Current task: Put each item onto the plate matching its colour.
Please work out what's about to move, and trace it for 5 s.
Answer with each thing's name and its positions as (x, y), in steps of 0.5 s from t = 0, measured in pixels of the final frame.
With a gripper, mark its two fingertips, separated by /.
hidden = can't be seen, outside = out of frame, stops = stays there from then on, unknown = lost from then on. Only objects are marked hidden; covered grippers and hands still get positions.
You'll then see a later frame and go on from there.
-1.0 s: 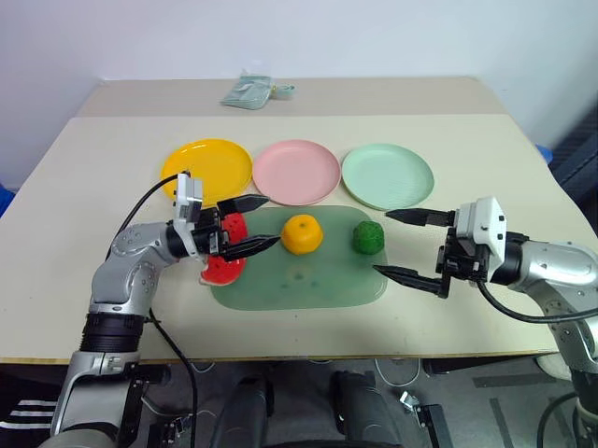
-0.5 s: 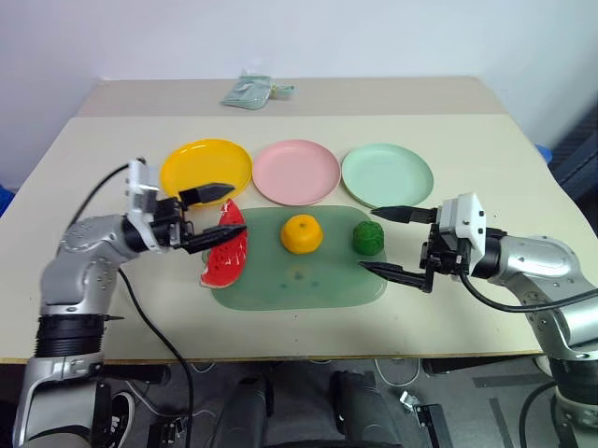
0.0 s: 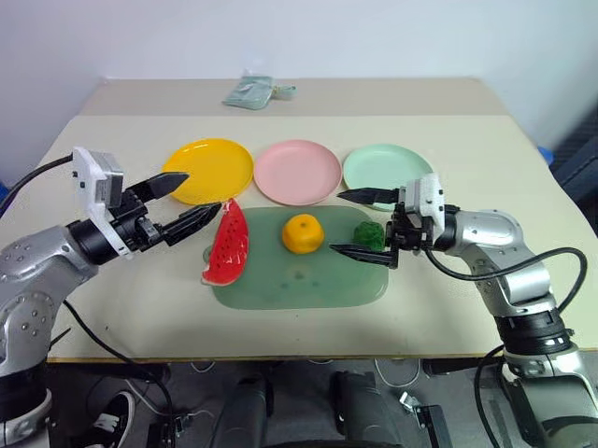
red watermelon slice: (226, 245) (226, 245) (226, 245) (220, 244) (222, 201) (247, 144) (273, 157) (298, 169) (305, 171) stops
left gripper: (190, 175)/(222, 203) (185, 194)/(229, 208) (192, 217)/(237, 224) (199, 230)/(230, 234) (211, 189)/(227, 194) (230, 124)/(250, 134) (251, 113)/(274, 132) (271, 101)/(299, 129) (272, 142)/(291, 170) (267, 138)/(286, 159) (263, 133)/(282, 149)
right gripper: (336, 195)/(328, 245) (326, 189)/(319, 240) (323, 192)/(317, 243) (324, 196)/(318, 246) (326, 188)/(316, 237) (333, 168)/(317, 214) (349, 152)/(327, 192) (365, 137)/(337, 171) (363, 148)/(338, 186) (361, 164)/(342, 204) (360, 180)/(345, 222)

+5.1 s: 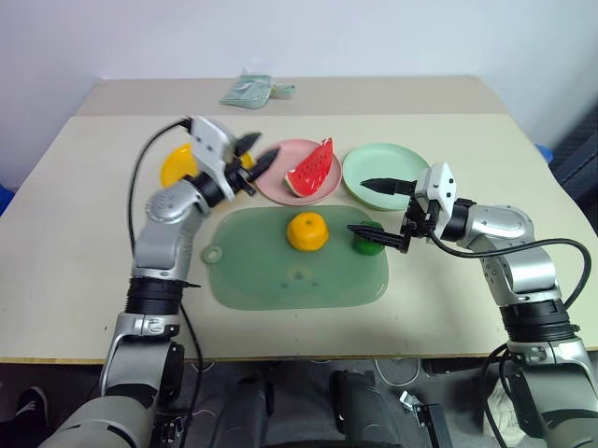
orange fruit: (307, 231) (307, 231) (288, 216) (238, 177) (188, 138) (191, 143) (206, 148) stops
round green vegetable: (368, 238) (368, 238) (368, 238) (368, 238) (368, 238) (368, 238) (367, 236) (365, 230) (376, 204) (386, 196) (397, 188)
left gripper: (262, 133)/(281, 147) (282, 159)/(304, 182) (287, 176)/(313, 202) (228, 150)/(261, 162) (169, 124)/(209, 122) (190, 136)/(226, 146) (226, 163)/(251, 193) (230, 209)/(240, 255) (224, 199)/(241, 241) (221, 204)/(238, 245) (218, 210)/(235, 249)
right gripper: (360, 183)/(346, 226) (355, 182)/(341, 226) (355, 178)/(339, 221) (358, 169)/(340, 209) (362, 160)/(340, 197) (360, 170)/(342, 208) (360, 192)/(347, 229) (360, 214)/(353, 242) (358, 206)/(353, 238) (353, 215)/(351, 257) (349, 225)/(349, 276)

